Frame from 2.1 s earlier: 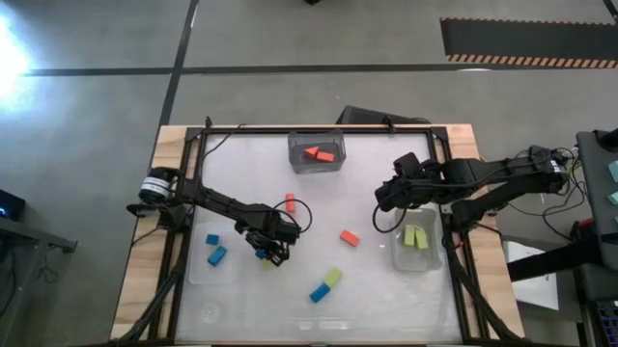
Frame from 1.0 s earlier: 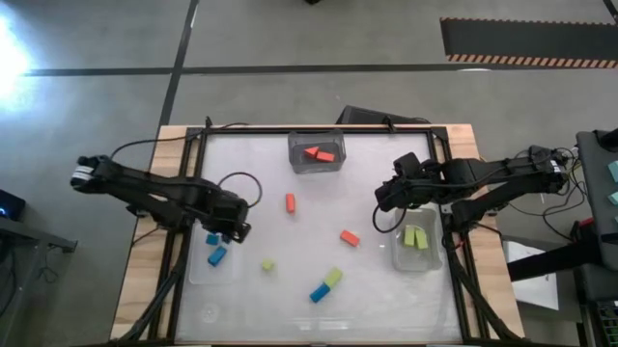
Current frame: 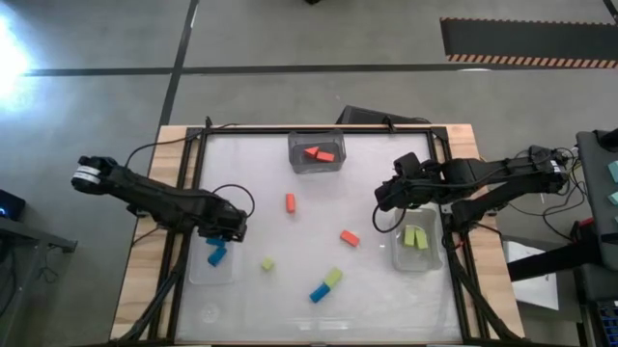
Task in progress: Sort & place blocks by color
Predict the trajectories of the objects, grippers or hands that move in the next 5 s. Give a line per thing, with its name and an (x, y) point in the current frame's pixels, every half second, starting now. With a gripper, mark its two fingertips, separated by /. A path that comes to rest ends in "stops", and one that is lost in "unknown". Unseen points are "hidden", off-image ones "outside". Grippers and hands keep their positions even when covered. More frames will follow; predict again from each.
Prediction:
robot's left gripper: (217, 238)/(225, 239) (221, 237)/(231, 239) (232, 234)/(242, 236) (250, 217)/(259, 220) (272, 189)/(279, 194) (271, 185)/(278, 190) (271, 184)/(278, 190) (270, 182)/(278, 187) (269, 177)/(277, 183) (267, 173)/(274, 180) (267, 168)/(275, 174)
robot's right gripper: (382, 183)/(390, 179) (378, 185)/(386, 181) (364, 191)/(371, 187) (354, 213)/(360, 208) (348, 233)/(357, 226) (347, 241)/(356, 231) (342, 245)/(350, 235) (345, 243)/(349, 238) (341, 230)/(346, 226) (326, 183)/(331, 180) (324, 139)/(329, 136)

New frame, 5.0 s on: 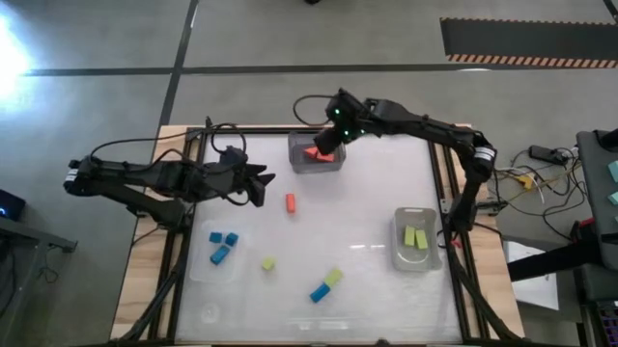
robot's left gripper: (267, 168)/(275, 174) (266, 154)/(274, 159) (263, 146)/(272, 150) (263, 146)/(271, 150) (263, 146)/(271, 150) (267, 154)/(275, 158) (275, 189)/(283, 193) (277, 205)/(285, 208) (261, 240)/(269, 245) (262, 258)/(270, 265) (263, 257)/(270, 265)
robot's right gripper: (324, 139)/(329, 136) (326, 138)/(330, 135) (323, 140)/(329, 136) (328, 143)/(329, 136) (327, 145)/(327, 136) (326, 143)/(330, 135) (329, 161)/(333, 156) (340, 191)/(348, 183) stops

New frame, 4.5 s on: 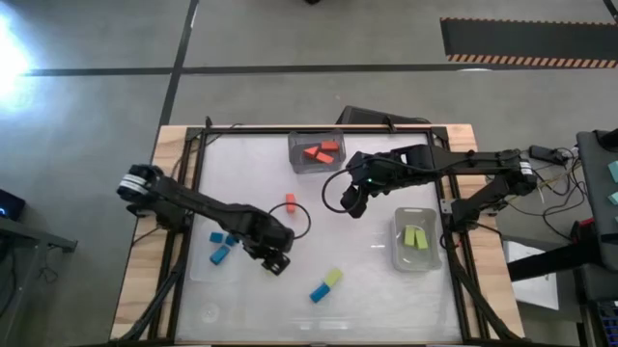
small green cube: hidden hidden hidden hidden (285, 242) (294, 208) (305, 187) (314, 187) (330, 189) (358, 192) hidden
robot's left gripper: (262, 258)/(270, 265) (263, 257)/(270, 265) (263, 259)/(270, 266) (262, 261)/(270, 268) (271, 256)/(276, 261) (299, 199)/(301, 204) (307, 184)/(307, 186) (319, 188)/(319, 190) (319, 184)/(319, 187) (315, 171)/(315, 175) (314, 162)/(315, 166)
robot's right gripper: (343, 194)/(350, 184) (343, 194)/(350, 184) (343, 194)/(351, 184) (343, 194)/(350, 184) (346, 199)/(351, 188) (326, 207)/(326, 191) (318, 194)/(318, 176) (318, 193)/(317, 175) (318, 189)/(318, 178) (341, 189)/(343, 181) (401, 223)/(407, 218)

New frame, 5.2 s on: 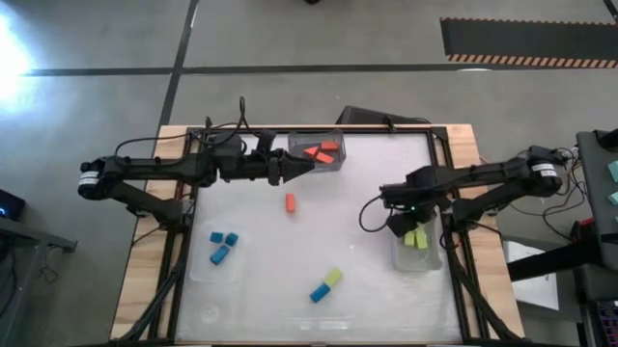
robot's left gripper: (314, 162)/(315, 166) (313, 163)/(315, 166) (313, 162)/(315, 165) (313, 162)/(315, 165) (302, 181)/(308, 183) (282, 200)/(291, 203) (281, 201)/(291, 204) (283, 199)/(293, 203) (284, 202)/(295, 205) (284, 204)/(291, 206) (290, 194)/(296, 196)
robot's right gripper: (409, 228)/(415, 224) (399, 225)/(406, 224) (397, 222)/(405, 221) (395, 221)/(406, 220) (394, 220)/(406, 220) (386, 212)/(398, 211) (377, 186)/(388, 185) (378, 187)/(389, 185) (378, 188)/(389, 185) (378, 186)/(389, 183) (354, 176)/(361, 167)

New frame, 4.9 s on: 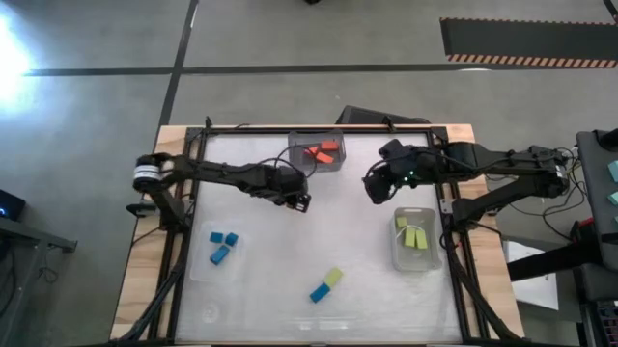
red cylinder block: hidden hidden (318, 154) (320, 154) (323, 153) (325, 148) (331, 129) (332, 129) hidden hidden (326, 150)
robot's left gripper: (288, 198)/(294, 201) (312, 165)/(315, 172) (323, 156)/(325, 164) (326, 157)/(327, 165) (328, 157)/(329, 165) (323, 155)/(327, 172) (301, 145)/(304, 162) (290, 132)/(294, 148) (290, 131)/(294, 147) stops
robot's right gripper: (363, 179)/(371, 172) (335, 166)/(337, 152) (327, 165)/(329, 151) (320, 156)/(323, 143) (318, 154)/(319, 146) (320, 149)/(321, 142) (325, 129)/(327, 123) (327, 134)/(329, 128) (327, 142)/(328, 136) (325, 147)/(326, 142) (320, 147)/(321, 141)

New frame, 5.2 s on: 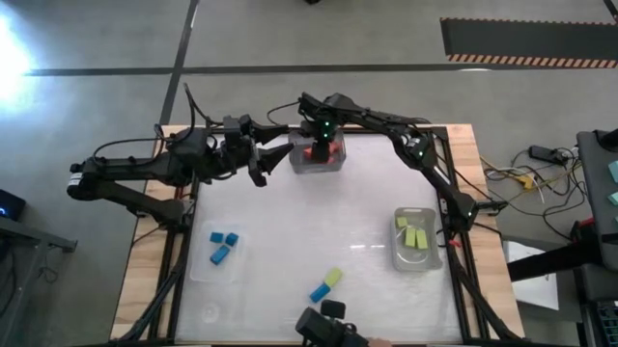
robot's left gripper: (288, 127)/(293, 143) (288, 127)/(293, 143) (288, 127)/(293, 143) (288, 128)/(294, 144) (293, 142)/(297, 157) (297, 169)/(296, 185) (302, 217)/(303, 231) (299, 271)/(306, 284) (310, 282)/(317, 298) (311, 288)/(317, 303) (316, 283)/(323, 298)
robot's right gripper: (318, 150)/(320, 144) (318, 153)/(319, 147) (318, 154)/(320, 146) (319, 147)/(322, 138) (325, 145)/(328, 137) (334, 194)/(336, 185) (344, 220)/(344, 213) (357, 236)/(357, 230) (361, 260)/(360, 255) (363, 267)/(362, 261) (364, 269)/(363, 263)

